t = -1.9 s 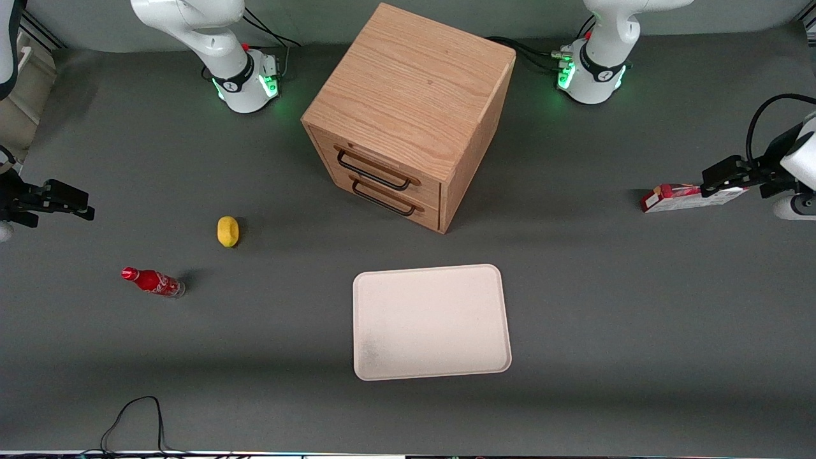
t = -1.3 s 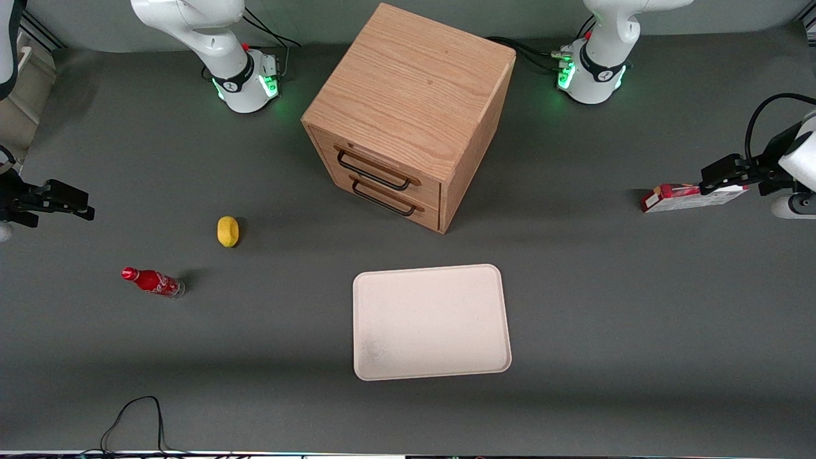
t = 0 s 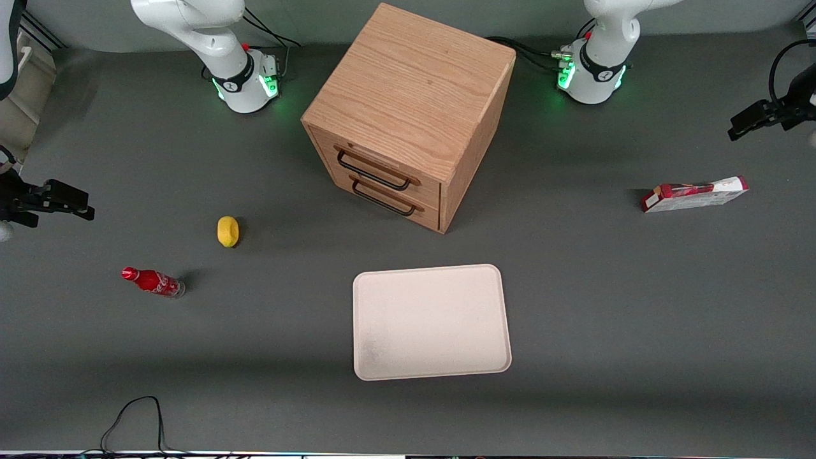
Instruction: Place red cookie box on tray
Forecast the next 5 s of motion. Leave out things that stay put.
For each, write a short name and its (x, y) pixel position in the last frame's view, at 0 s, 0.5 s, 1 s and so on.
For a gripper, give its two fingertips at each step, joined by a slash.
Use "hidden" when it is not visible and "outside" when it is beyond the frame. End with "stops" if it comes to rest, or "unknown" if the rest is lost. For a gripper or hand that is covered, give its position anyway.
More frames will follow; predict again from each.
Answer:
gripper: (732, 136)/(781, 127) (770, 116)/outside (769, 127)/(797, 99) (774, 141)/(775, 101) (770, 159)/(757, 121) (744, 192)/(731, 158) (722, 216)/(710, 184) (718, 216)/(707, 185) (708, 211)/(697, 180) (704, 209)/(694, 179) (699, 199)/(696, 191)

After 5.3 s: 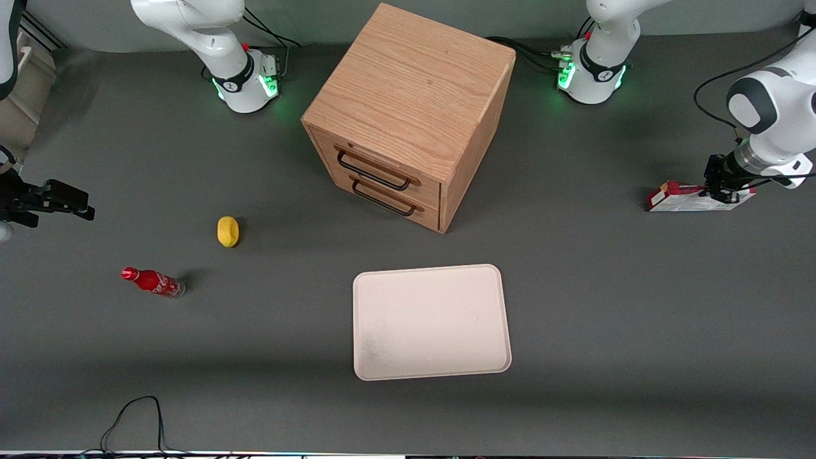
red cookie box: (700, 196) (754, 168) (805, 140) (792, 177) (707, 235) (601, 269) (534, 277) (507, 283) (497, 303) (495, 311) (495, 313)
gripper: (703, 194)/(703, 193) (750, 175)/(750, 174) outside outside (716, 239)/(717, 238) (593, 269)/(595, 268) (529, 273)/(530, 273) (506, 279)/(507, 279) (494, 301)/(495, 301) (492, 309)/(493, 309) (491, 313)/(492, 312)

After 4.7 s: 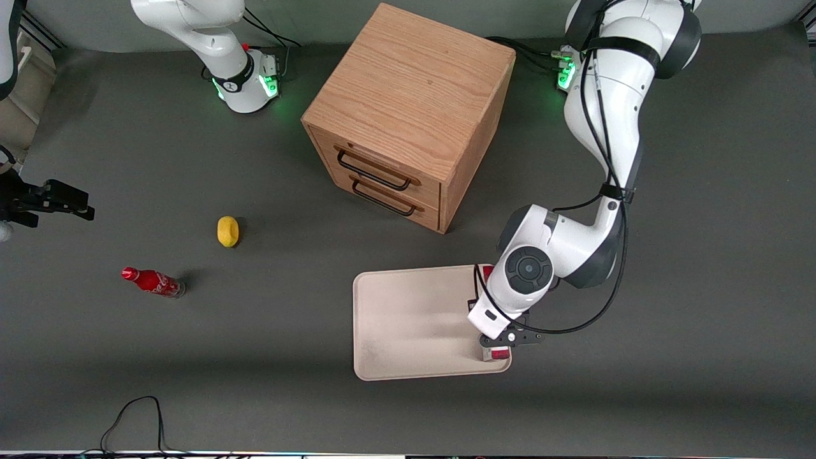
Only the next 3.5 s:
gripper: (492, 311)/(493, 311) (492, 314)/(496, 314) (481, 313)/(514, 309) (506, 262)/(552, 256) (574, 204)/(628, 202) (670, 186)/(726, 186) (698, 200)/(752, 201) (713, 190)/(770, 190)

